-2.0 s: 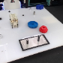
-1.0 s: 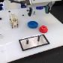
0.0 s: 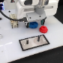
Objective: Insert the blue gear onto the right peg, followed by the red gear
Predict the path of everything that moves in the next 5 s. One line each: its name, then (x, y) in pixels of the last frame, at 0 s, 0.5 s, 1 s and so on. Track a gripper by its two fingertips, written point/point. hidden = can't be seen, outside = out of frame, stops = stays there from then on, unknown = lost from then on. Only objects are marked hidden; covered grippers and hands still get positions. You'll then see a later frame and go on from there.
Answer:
blue gear: (33, 25) (34, 24) (36, 23) (38, 23) (40, 25) (42, 27) (43, 31) (43, 34) (42, 34) (42, 33) (41, 34)
gripper: (23, 28)/(39, 26) (23, 28)/(39, 26) (26, 27)/(37, 26) (28, 23)/(40, 22) (30, 22)/(42, 21) (31, 27)/(45, 25) (32, 36)/(47, 34) (31, 39)/(45, 37) (31, 37)/(46, 35) (28, 38)/(43, 37) (28, 39)/(43, 37)

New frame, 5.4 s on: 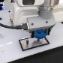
blue gear: (40, 34) (40, 35) (40, 35) (40, 34) (40, 35) (40, 35) (41, 36) (40, 36) (41, 35) (41, 34) (41, 34)
gripper: (28, 38)/(43, 37) (27, 39)/(42, 37) (28, 39)/(42, 37) (28, 38)/(43, 36) (28, 39)/(42, 38) (28, 39)/(43, 38) (28, 40)/(43, 38) (28, 40)/(43, 38) (28, 39)/(43, 37) (28, 39)/(43, 38) (28, 39)/(43, 38)

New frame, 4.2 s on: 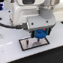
blue gear: (41, 34) (41, 34) (41, 34) (41, 35) (40, 37) (39, 39) (39, 40) stops
gripper: (28, 38)/(43, 36) (28, 40)/(43, 38) (28, 39)/(43, 38) (28, 39)/(43, 38) (28, 42)/(42, 40) (27, 46)/(41, 44) (28, 46)/(42, 44) (26, 36)/(47, 34) (29, 29)/(49, 27) (32, 27)/(49, 25) (32, 32)/(49, 30)

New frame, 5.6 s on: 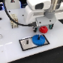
red gear: (44, 29) (44, 30) (46, 27) (48, 24) (47, 27) (45, 32) (43, 34) (42, 35) (42, 35) (41, 34) (41, 34)
gripper: (32, 33)/(48, 31) (36, 33)/(44, 32) (38, 30)/(46, 29) (41, 27)/(50, 26) (39, 29)/(49, 28) (36, 35)/(46, 34) (32, 38)/(42, 37) (31, 39)/(42, 37) (31, 38)/(41, 37) (31, 37)/(41, 36) (31, 37)/(41, 36)

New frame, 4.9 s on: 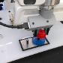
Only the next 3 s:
red gear: (41, 34) (41, 35) (41, 34) (41, 34) (40, 36) (39, 38) (39, 38)
gripper: (31, 37)/(42, 36) (31, 38)/(41, 37) (31, 38)/(41, 36) (31, 36)/(41, 35) (29, 40)/(39, 39) (29, 42)/(39, 41) (29, 40)/(42, 39)

